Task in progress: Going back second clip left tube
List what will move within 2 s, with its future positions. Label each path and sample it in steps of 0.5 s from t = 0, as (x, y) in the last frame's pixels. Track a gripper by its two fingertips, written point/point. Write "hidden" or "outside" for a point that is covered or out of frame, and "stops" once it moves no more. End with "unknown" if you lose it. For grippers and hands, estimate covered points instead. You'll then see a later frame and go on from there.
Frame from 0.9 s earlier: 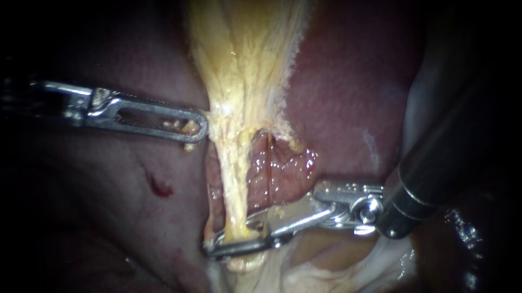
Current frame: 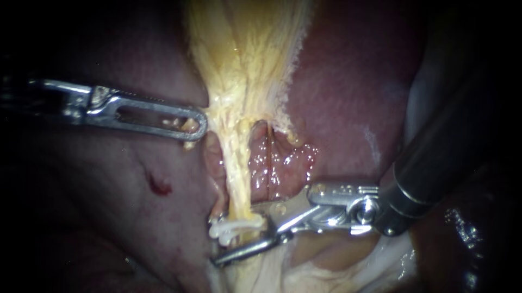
white surgical clip: (236, 225) (232, 208) stops
white surgical clip: (238, 234) (235, 218) stops
right gripper: (211, 219)/(214, 261) (211, 192)/(214, 236) (219, 183)/(223, 227) (302, 161)/(307, 212) (317, 146)/(322, 199)

